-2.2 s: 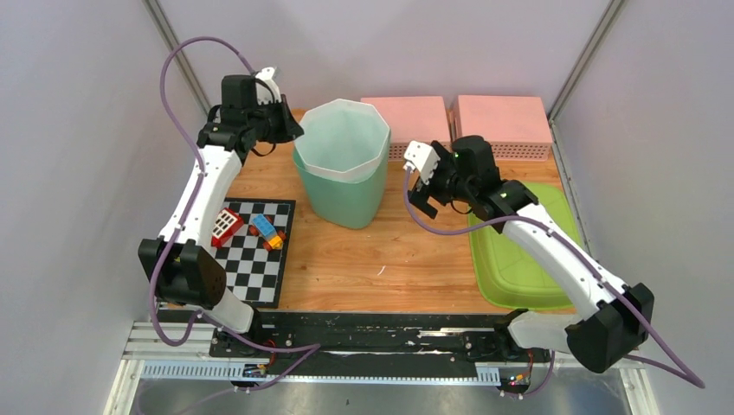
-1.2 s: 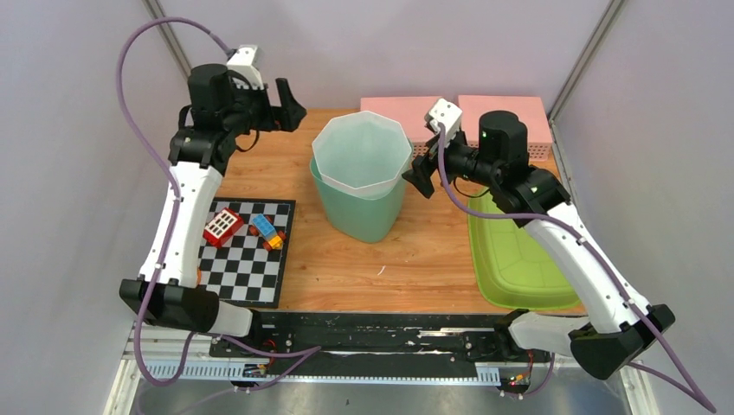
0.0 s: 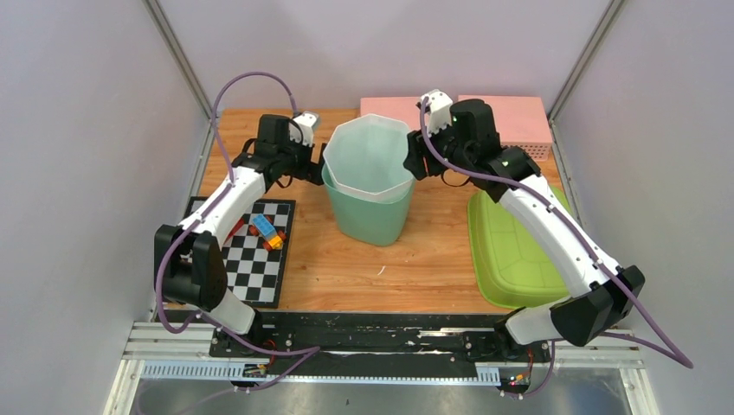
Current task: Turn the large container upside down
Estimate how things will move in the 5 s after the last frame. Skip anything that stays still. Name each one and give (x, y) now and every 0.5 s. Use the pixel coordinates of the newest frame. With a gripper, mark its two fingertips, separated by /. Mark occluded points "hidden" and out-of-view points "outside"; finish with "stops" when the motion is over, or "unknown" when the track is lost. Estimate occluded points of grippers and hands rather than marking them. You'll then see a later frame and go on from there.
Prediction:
white octagonal container: (370, 173) (400, 175) (419, 180) (431, 187) (433, 167) (435, 147) (450, 122) (448, 115) (439, 136) (389, 194) (353, 226)
green plastic bin: (369, 186) (399, 188) (418, 191) (431, 197) (432, 186) (434, 174) stops
robot's left gripper: (303, 163)/(331, 173) (329, 172)/(355, 184) (345, 171)/(371, 183) (343, 162)/(370, 174) (315, 146)/(344, 154) (316, 140)/(345, 149) (309, 123)/(340, 132) (289, 110)/(322, 118) (277, 110)/(312, 115) (259, 128)/(293, 130) (248, 151)/(281, 151)
robot's right gripper: (404, 163)/(421, 154) (436, 156)/(451, 150) (461, 149)/(462, 148) (464, 142)/(464, 142) (469, 125)/(470, 125) (476, 106)/(476, 106) (497, 79)/(497, 79) (497, 64)/(498, 64) (487, 65)/(487, 64) (393, 129)/(393, 129) (355, 173)/(356, 173)

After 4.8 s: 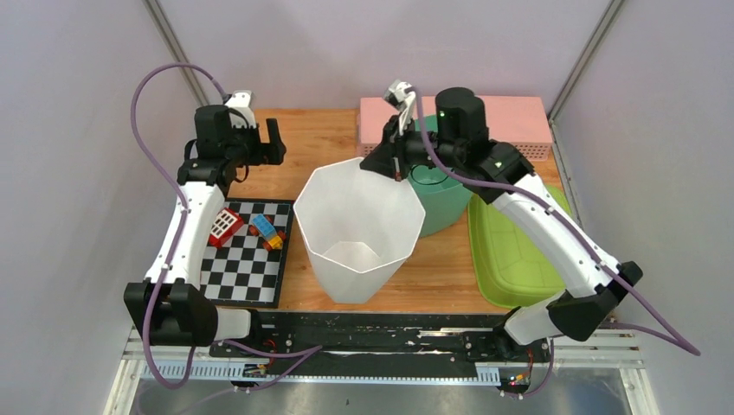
white octagonal container: (358, 226) (343, 227) (336, 228) stops
robot's left gripper: (252, 146)/(285, 147) (252, 157)/(284, 158) (253, 156)/(284, 158) (255, 147)/(286, 150) (256, 125)/(288, 131) (248, 159)/(281, 172) (254, 181)/(284, 196) stops
robot's right gripper: (361, 163)/(361, 163) (347, 172)/(347, 172) (341, 174)/(349, 164) (387, 155)/(407, 129) (419, 184)/(438, 158) (409, 211)/(416, 180) (377, 206)/(384, 186) (404, 212)/(415, 174) (440, 206)/(441, 166) (438, 201)/(435, 174) (436, 203)/(435, 198)

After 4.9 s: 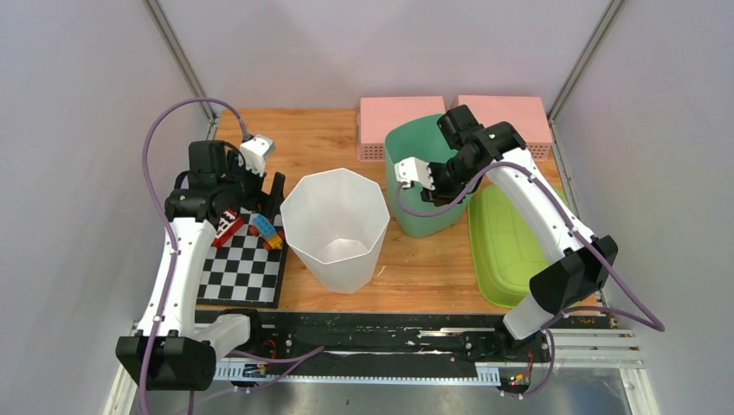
green plastic bin: (434, 174) (454, 131) (474, 87) (465, 72) (450, 69) (435, 79) (432, 83) (429, 79) (421, 76) (411, 74) (411, 73)
robot's right gripper: (436, 205)/(434, 195) (435, 194)/(435, 193) (450, 136)/(450, 136) (438, 109)/(439, 109) (423, 108)/(424, 107) (414, 120)/(414, 120) (412, 124)/(412, 123) (412, 120)/(412, 114) (414, 109)/(416, 93) (416, 98)/(424, 71) (412, 90)/(428, 59)

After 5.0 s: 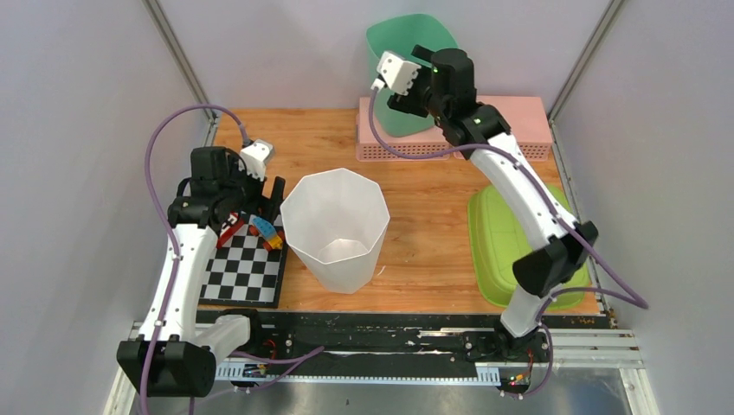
white octagonal container: (335, 228) (335, 228) (335, 228) (341, 228) (360, 219) (379, 210) (379, 209) (374, 202) (369, 194) (364, 187) (363, 185)
robot's left gripper: (254, 188)/(284, 203) (253, 188)/(284, 203) (251, 187)/(282, 203) (251, 188)/(282, 203) (251, 188)/(282, 203) (252, 190)/(282, 205) (253, 193)/(283, 208) (254, 195)/(284, 210) (262, 201)/(289, 219) (273, 197)/(298, 215) (274, 195)/(299, 212)
robot's right gripper: (413, 90)/(430, 59) (394, 175)/(409, 139) (376, 211)/(387, 187) (378, 198)/(382, 193) (411, 186)/(411, 186) (432, 193)/(432, 193) (427, 203)/(429, 203) (428, 205)/(436, 204) (431, 205)/(441, 205) (429, 199)/(438, 197) (415, 184)/(427, 179)

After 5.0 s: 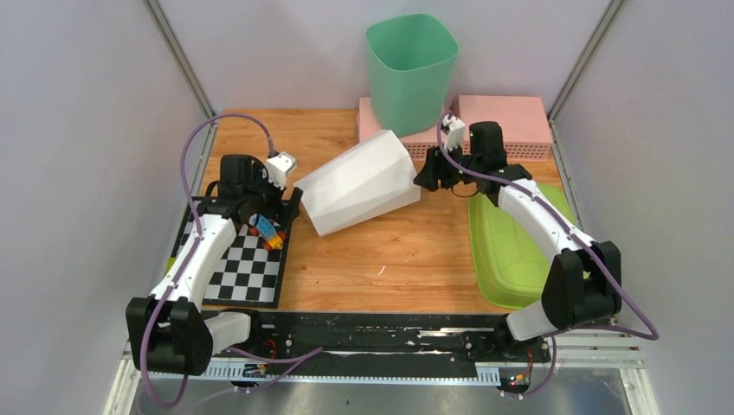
white octagonal container: (362, 185) (362, 185) (364, 185) (372, 185) (380, 187) (379, 188) (378, 187) (377, 181) (370, 179) (358, 178) (347, 178)
robot's left gripper: (273, 195)/(299, 212) (261, 187)/(291, 202) (272, 192)/(300, 204) (283, 191)/(310, 200) (299, 188)/(323, 192) (313, 190)/(331, 192) (318, 185)/(333, 184) (318, 174)/(331, 170) (313, 160)/(326, 158) (310, 154)/(324, 154) (304, 146)/(320, 147)
robot's right gripper: (414, 181)/(427, 175) (399, 137)/(412, 133) (396, 156)/(407, 155) (395, 166)/(402, 167) (396, 172)/(402, 174) (400, 180)/(406, 181) (405, 180)/(410, 180) (407, 180)/(411, 181) (400, 186)/(404, 189) (393, 189)/(395, 193) (377, 204)/(380, 209)

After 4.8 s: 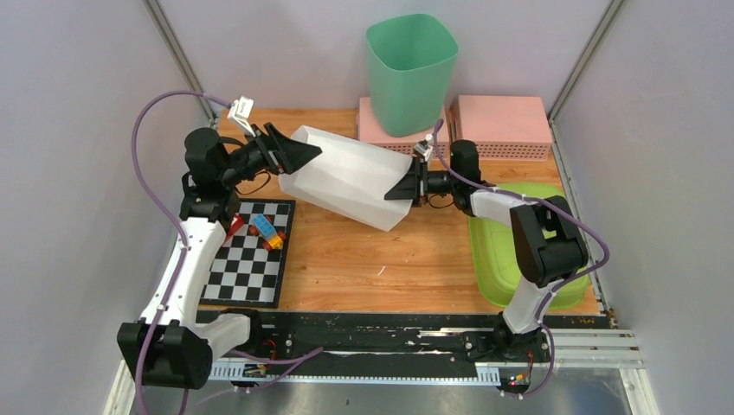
white octagonal container: (350, 178) (342, 178) (343, 177) (354, 176) (369, 175) (381, 174) (380, 174) (355, 167) (334, 160) (328, 156) (328, 156)
robot's left gripper: (306, 148)/(321, 148) (303, 144)/(319, 147) (313, 147)/(330, 152) (320, 150)/(339, 157) (325, 147)/(345, 156) (319, 143)/(342, 154) (304, 137)/(332, 152) (295, 132)/(326, 147) (281, 126)/(314, 147) (285, 132)/(315, 159) (318, 132)/(341, 163)
robot's right gripper: (384, 197)/(386, 202) (370, 209)/(373, 214) (378, 211)/(382, 216) (391, 218)/(398, 223) (400, 222)/(408, 224) (415, 207)/(427, 201) (418, 191)/(430, 177) (393, 189)/(400, 174) (357, 179)/(367, 164) (365, 179)/(379, 165) (424, 180)/(440, 165)

